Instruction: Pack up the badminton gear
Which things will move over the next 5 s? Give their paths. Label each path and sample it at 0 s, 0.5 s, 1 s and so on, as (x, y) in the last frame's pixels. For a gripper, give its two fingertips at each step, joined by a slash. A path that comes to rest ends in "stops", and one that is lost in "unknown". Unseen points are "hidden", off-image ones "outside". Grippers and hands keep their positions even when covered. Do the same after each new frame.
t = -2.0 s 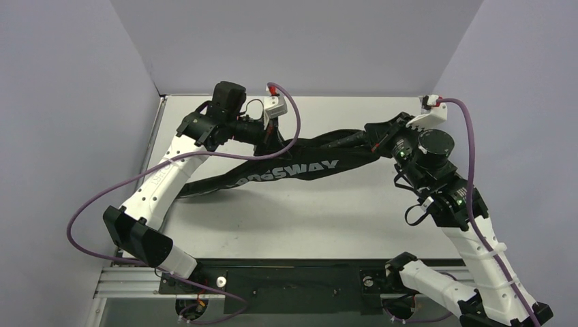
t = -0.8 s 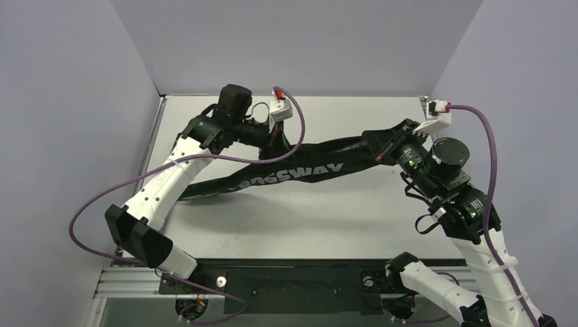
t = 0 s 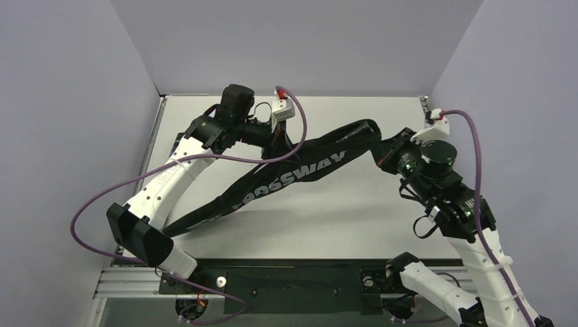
black Crossway racket bag: (278, 175) (278, 175) (278, 175) (278, 176) (275, 180) (274, 179) (271, 179) (264, 183) (262, 183) (266, 178) (266, 178)
robot's right gripper: (368, 141)/(368, 141) (373, 130)/(373, 130) (370, 124)/(370, 124) (368, 120)/(368, 120) (359, 129)/(359, 129) (371, 136)/(374, 137) (320, 132)/(326, 136) (303, 135)/(308, 140) (309, 137)/(314, 142) (301, 142)/(304, 147) (298, 138)/(299, 142)

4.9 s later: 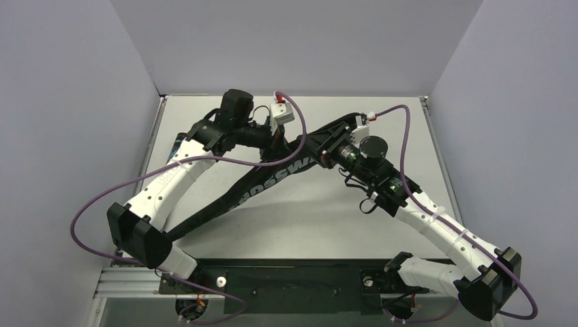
robot's right gripper: (299, 138)/(301, 142) (308, 136)/(309, 139) (322, 130)/(323, 131) (326, 118)/(326, 118) (347, 116)/(348, 116) (338, 128)/(347, 130) (309, 167)/(316, 167) (300, 162)/(304, 162) (302, 160)/(304, 160) (306, 160)/(306, 160) (324, 152)/(324, 152)

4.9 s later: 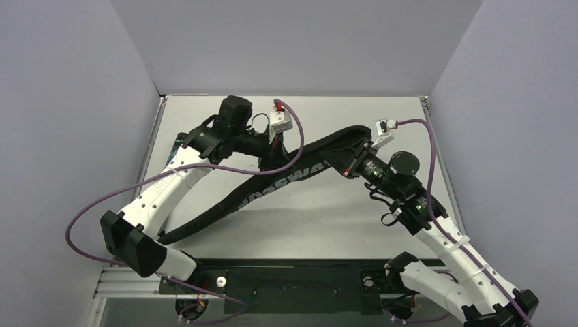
black Crossway racket bag: (269, 180) (271, 180) (271, 181) (276, 178) (296, 166) (276, 183) (278, 178) stops
robot's left gripper: (295, 167)/(295, 167) (295, 167)/(295, 168) (294, 168)/(294, 168) (296, 169)/(296, 169) (335, 148)/(335, 148) (333, 164)/(333, 164) (329, 146)/(333, 162) (293, 115)/(305, 127) (195, 158)/(215, 159) (195, 165)/(215, 165) (201, 167)/(222, 170)
robot's right gripper: (323, 152)/(323, 152) (337, 149)/(337, 149) (374, 138)/(374, 138) (380, 145)/(380, 145) (401, 155)/(413, 164) (408, 156)/(419, 166) (401, 157)/(416, 172) (384, 156)/(405, 171) (387, 170)/(410, 180) (396, 176)/(420, 188) (391, 178)/(415, 188)

